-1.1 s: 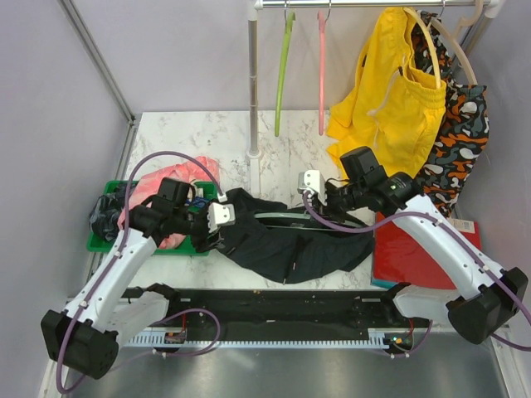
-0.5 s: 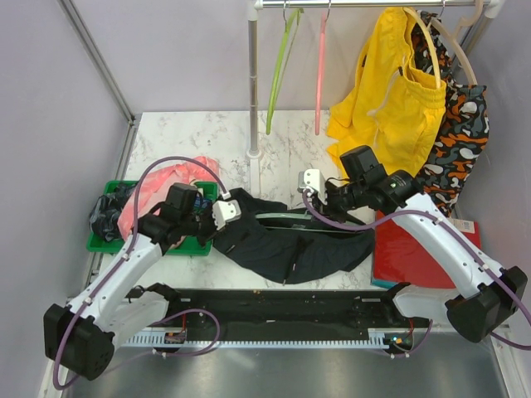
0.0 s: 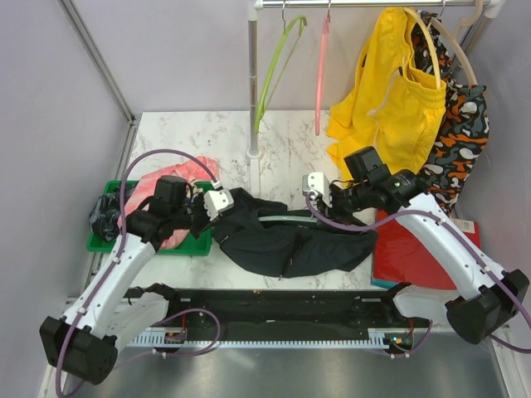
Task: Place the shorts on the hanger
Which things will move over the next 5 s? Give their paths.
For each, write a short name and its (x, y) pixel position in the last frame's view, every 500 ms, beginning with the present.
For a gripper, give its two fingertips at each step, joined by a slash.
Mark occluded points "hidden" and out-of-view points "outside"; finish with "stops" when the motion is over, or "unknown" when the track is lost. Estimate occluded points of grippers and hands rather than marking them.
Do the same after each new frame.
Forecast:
black shorts: (290, 237) (297, 228) (307, 232) (314, 241) (309, 241) (309, 241) (316, 231) (333, 201) (356, 157) (374, 118) (371, 111)
pale teal hanger: (309, 222) (317, 206) (329, 214) (334, 221) (311, 215) (302, 211) (328, 194) (359, 147) (382, 89) (400, 41) (402, 35)
robot's left gripper: (219, 222)/(219, 222) (220, 192)/(227, 211) (289, 187)/(289, 210) (319, 205)/(319, 208) (285, 201)/(285, 201) (289, 199)/(289, 199) (271, 159)/(284, 188) (238, 141)/(259, 170) (227, 151)/(249, 182) (229, 162)/(250, 192) (233, 166)/(252, 197)
robot's right gripper: (318, 220)/(318, 220) (325, 196)/(325, 196) (332, 205)/(332, 205) (339, 216)/(339, 216) (337, 231)/(350, 205) (339, 220)/(339, 219) (360, 212)/(361, 211) (383, 167)/(385, 166) (407, 103)/(409, 103) (417, 75)/(418, 75) (419, 59)/(421, 59)

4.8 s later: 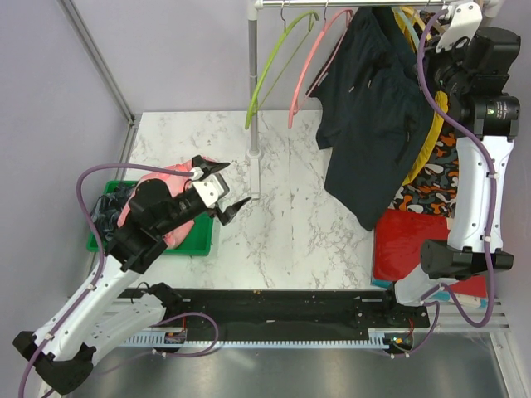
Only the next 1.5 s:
pale teal hanger: (407, 32) (397, 38) (397, 42) (398, 45)
robot's left gripper: (231, 164)/(251, 195) (235, 171)/(253, 201) (214, 174)/(237, 192) (184, 163)/(210, 177)
robot's right gripper: (420, 65)/(422, 65) (412, 70)/(413, 69) (394, 77)/(430, 65) (383, 118)/(417, 101)

